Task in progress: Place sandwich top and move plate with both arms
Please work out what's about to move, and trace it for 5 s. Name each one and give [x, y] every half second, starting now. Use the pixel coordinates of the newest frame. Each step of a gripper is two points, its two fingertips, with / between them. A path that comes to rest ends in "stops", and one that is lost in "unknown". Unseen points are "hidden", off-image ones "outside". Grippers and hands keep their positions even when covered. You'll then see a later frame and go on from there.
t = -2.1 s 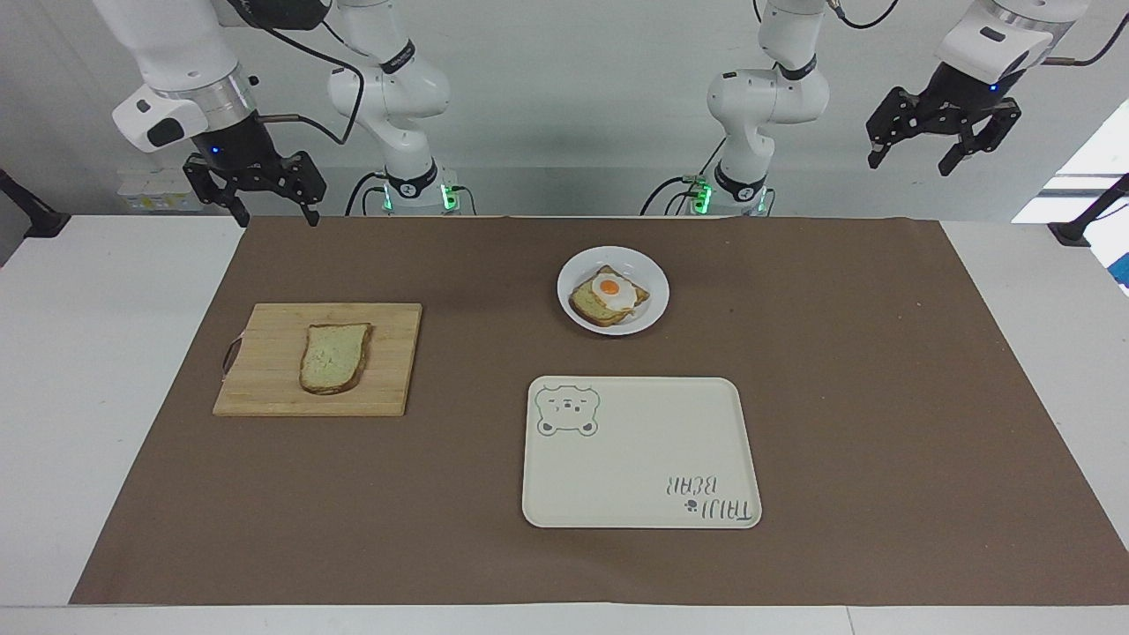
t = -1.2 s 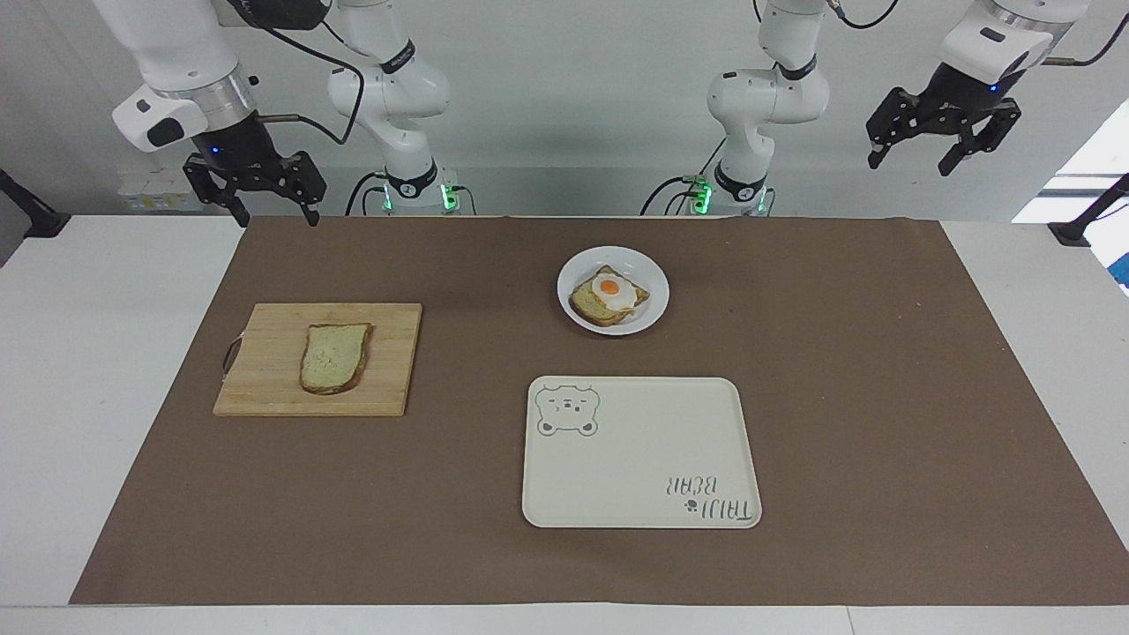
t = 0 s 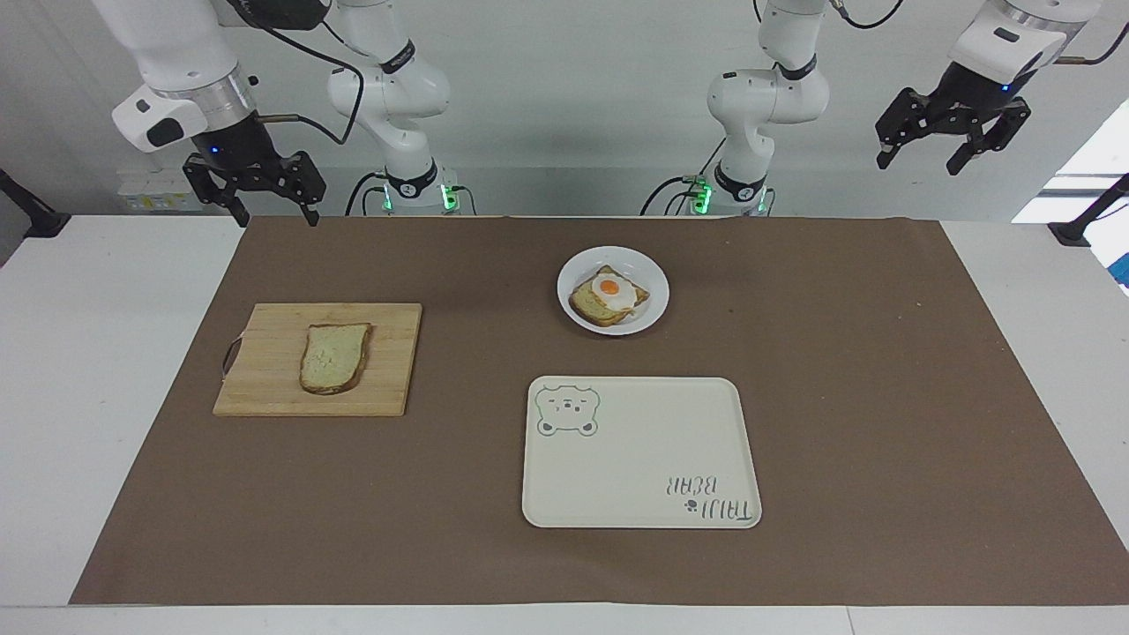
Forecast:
left gripper: [243, 226]/[314, 224] [243, 226]/[314, 224] [242, 225]/[313, 224] [240, 224]/[311, 224] [247, 223]/[317, 221] [267, 247]/[330, 246] [268, 274]/[328, 274] [264, 321]/[321, 321] [268, 359]/[321, 359] [275, 374]/[325, 373] [287, 376]/[322, 373]

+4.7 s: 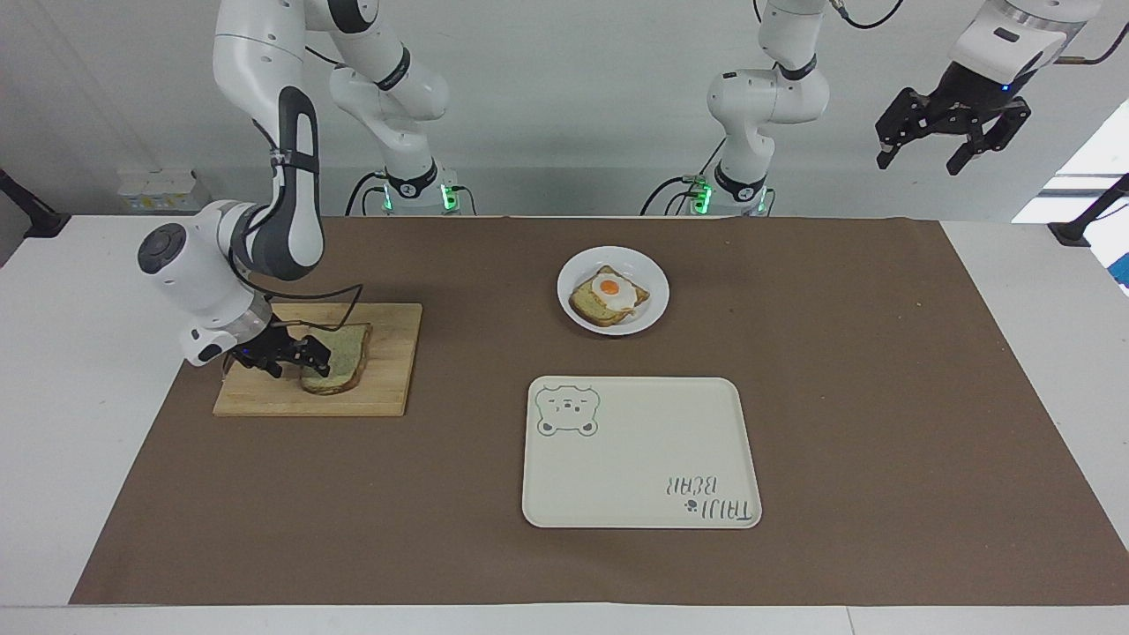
plain bread slice: [335, 356] [335, 356] [335, 356] [333, 348] [342, 317] [404, 294] [489, 282] [568, 272] [609, 268] [617, 279] [621, 289]
left gripper: [277, 376]/[326, 374] [292, 377]/[320, 372] [307, 377]/[314, 370] [302, 367]/[309, 360] [311, 334]/[318, 327] [376, 312]/[383, 305] [465, 300]/[472, 293] [544, 288]/[551, 281] [588, 282]/[595, 275] [595, 293]/[602, 286] [600, 303]/[607, 296]

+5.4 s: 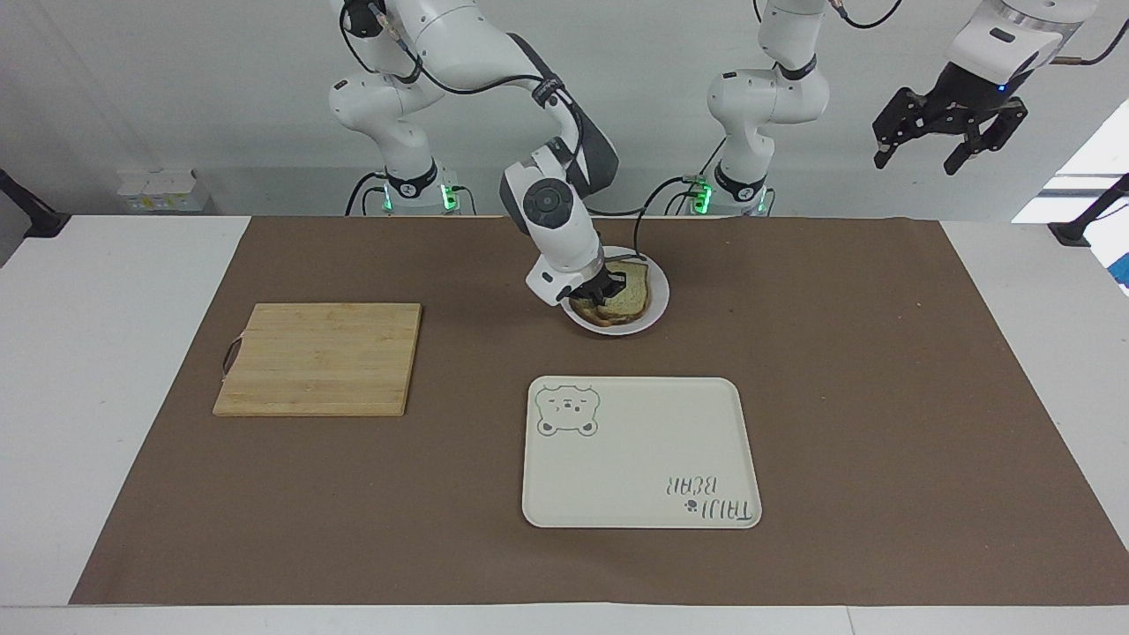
plain bread slice: [621, 289] [621, 289] [619, 288] [619, 286] [619, 286] [619, 286] [616, 280] [621, 289] [645, 334] [659, 388] [653, 428]
white round plate: [612, 289] [612, 289] [612, 289] [612, 289] [612, 289] [612, 289] [612, 288] [619, 302] [644, 349] [660, 404] [655, 444]
bread slice with fried egg: [609, 296] [609, 296] [609, 296] [609, 296] [609, 296] [609, 296] [608, 295] [614, 308] [637, 357] [651, 413] [646, 453]
left gripper: [598, 303]/[607, 296] [573, 309]/[621, 300] [502, 320]/[559, 316] [440, 314]/[501, 313] [371, 282]/[437, 281] [317, 250]/[386, 250] [270, 226]/[342, 227] [251, 217]/[322, 219] [256, 220]/[325, 224] [262, 219]/[331, 222] [273, 217]/[342, 219]
right gripper: [878, 168]/[949, 175] [840, 162]/[904, 178] [759, 204]/[801, 230] [715, 233]/[738, 264] [685, 250]/[703, 278] [659, 267]/[670, 283] [648, 279]/[653, 286] [656, 295]/[660, 302] [684, 337]/[688, 344] [700, 385]/[704, 393] [694, 421]/[697, 429]

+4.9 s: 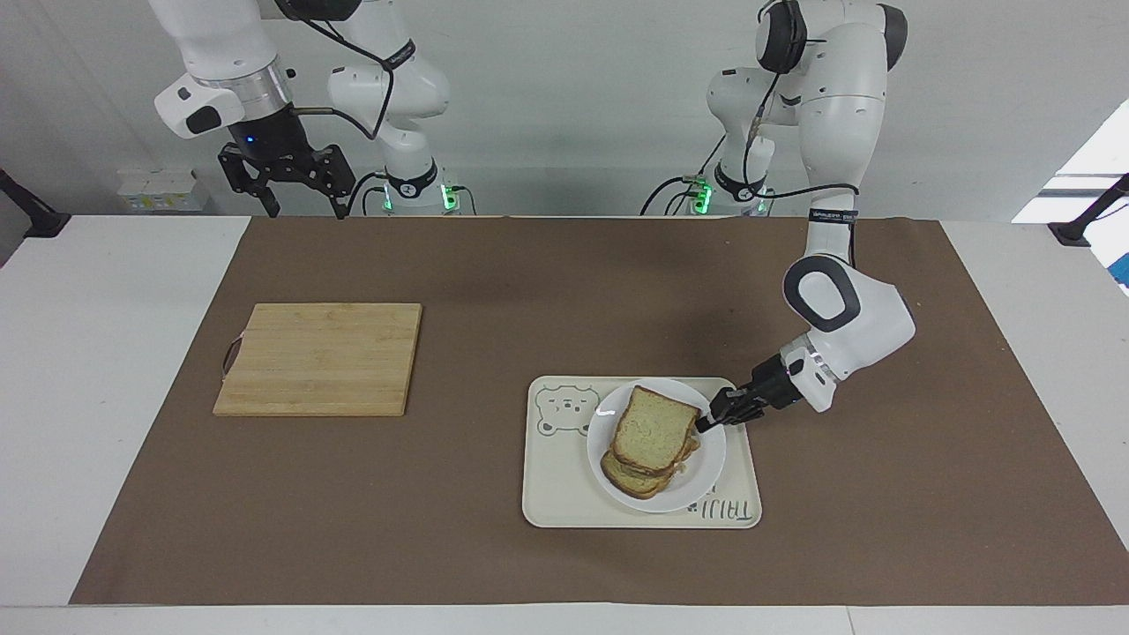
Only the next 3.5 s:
right gripper: [697, 422]/[700, 430] [695, 409]/[715, 421] [736, 379]/[789, 402] [816, 313]/[887, 340] [884, 248]/[966, 269] [901, 202]/[982, 218] [888, 173]/[962, 187] [882, 166]/[954, 178]

